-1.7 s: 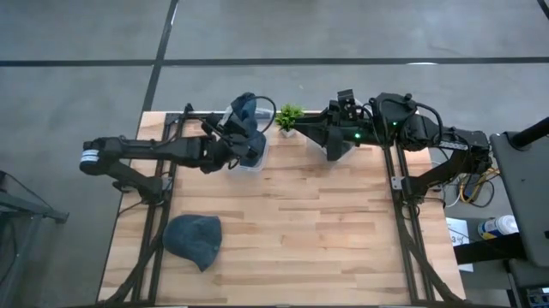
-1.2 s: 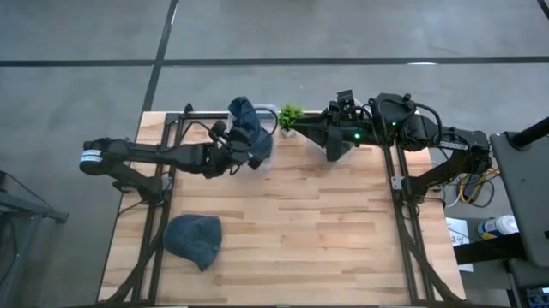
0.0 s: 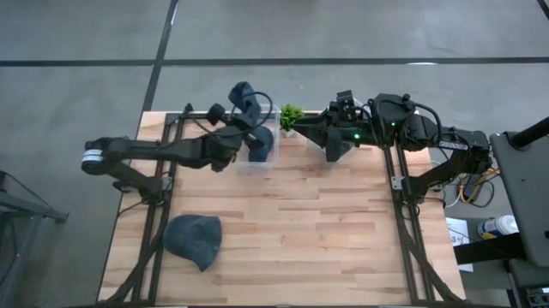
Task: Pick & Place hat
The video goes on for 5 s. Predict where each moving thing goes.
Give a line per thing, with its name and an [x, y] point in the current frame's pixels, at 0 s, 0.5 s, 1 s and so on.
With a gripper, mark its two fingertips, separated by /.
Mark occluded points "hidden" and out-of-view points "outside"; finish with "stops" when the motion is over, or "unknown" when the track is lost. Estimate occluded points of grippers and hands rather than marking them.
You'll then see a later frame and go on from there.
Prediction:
crumpled dark blue hat: [253, 123] [255, 126] [257, 128] [257, 133] [256, 137] stops
robot's left gripper: [249, 108]/[249, 108] [263, 111]/[263, 111] [258, 123]/[258, 124] [258, 135]/[259, 136] [253, 148]/[253, 148] [248, 144]/[249, 144] [241, 141]/[245, 141] [231, 131]/[239, 132] [224, 139]/[229, 146] [223, 175]/[223, 187] [213, 202]/[214, 213]
robot's right gripper: [294, 127]/[296, 122] [294, 128]/[295, 124] [294, 129]/[295, 125] [293, 130]/[295, 126] [293, 132]/[294, 127] [292, 134]/[293, 129] [291, 134]/[293, 130] [291, 135]/[293, 131] [292, 139]/[294, 135] [291, 143]/[293, 139] [277, 153]/[280, 149]

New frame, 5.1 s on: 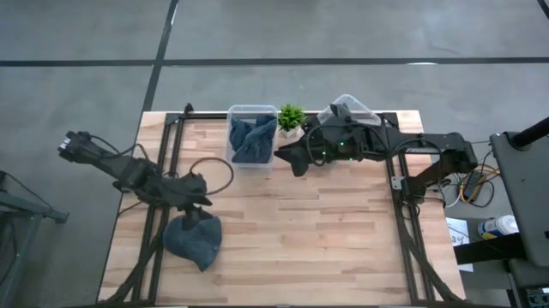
dark blue bucket hat: [193, 240] [193, 240] [193, 240] [193, 240] [192, 240] [192, 240] [213, 233] [228, 207] [230, 178] [232, 154] [245, 151]
robot's left gripper: [212, 205]/[213, 216] [204, 219]/[207, 229] [200, 214]/[204, 223] [203, 211]/[206, 223] [203, 215]/[206, 226] [206, 220]/[207, 223] [225, 212]/[225, 212] [240, 187]/[240, 188] [231, 151]/[231, 151] [218, 128]/[219, 128] [231, 129]/[231, 129]
robot's right gripper: [275, 153]/[279, 150] [275, 152]/[278, 149] [275, 154]/[278, 150] [275, 154]/[278, 150] [275, 153]/[278, 150] [275, 153]/[278, 150] [274, 155]/[278, 151] [275, 162]/[278, 159] [276, 170]/[278, 166] [277, 170]/[279, 166] [287, 172]/[287, 167]

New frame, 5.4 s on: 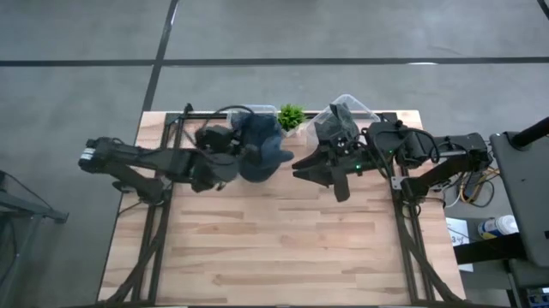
crumpled dark blue hat: [253, 139] [253, 139] [253, 139] [252, 140] [250, 142] [247, 147] [243, 152] [241, 155] [241, 156] [243, 161] [244, 163]
dark blue bucket hat: [260, 148] [256, 141] [252, 134] [251, 131] [253, 136] [252, 142] [248, 147] [246, 149] [246, 150] [251, 152] [253, 153]
clear plastic bin: [251, 136] [251, 136] [251, 136] [250, 137] [248, 138] [246, 143] [243, 147] [241, 149] [241, 152] [244, 155] [246, 157]
robot's left gripper: [242, 124]/[243, 124] [246, 119]/[247, 119] [229, 115]/[230, 114] [229, 119]/[230, 119] [239, 121]/[239, 121] [243, 128]/[244, 129] [241, 132]/[242, 132] [239, 136]/[240, 137] [239, 142]/[240, 143] [243, 141]/[244, 142] [245, 132]/[252, 136]

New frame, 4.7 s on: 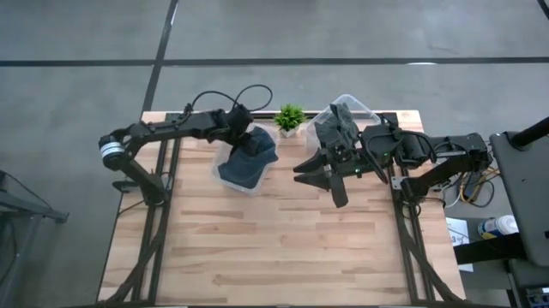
robot's left gripper: [245, 136]/[249, 139] [248, 124]/[256, 128] [257, 106]/[264, 111] [270, 115]/[274, 121] [278, 138]/[278, 141] [272, 158]/[272, 158] [236, 149]/[236, 149] [206, 150]/[206, 150] [204, 157]/[204, 157] [203, 160]/[203, 160] [204, 168]/[204, 168]
robot's right gripper: [295, 178]/[294, 171] [296, 180]/[295, 173] [301, 179]/[300, 171] [320, 157]/[321, 150] [330, 148]/[332, 142] [337, 157]/[338, 154] [343, 150]/[343, 150] [339, 152]/[339, 152] stops

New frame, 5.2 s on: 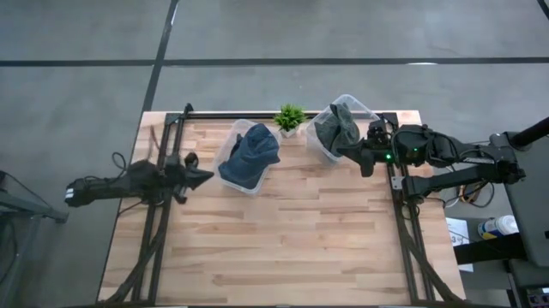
robot's right gripper: [336, 150]/[336, 150] [336, 150]/[336, 150] [352, 159]/[352, 159] [353, 141]/[353, 141] [352, 154]/[352, 154] [350, 175]/[350, 175] [371, 185]/[371, 185] [368, 188]/[368, 188] [355, 191]/[355, 191] [351, 193]/[351, 193] [346, 193]/[346, 193]

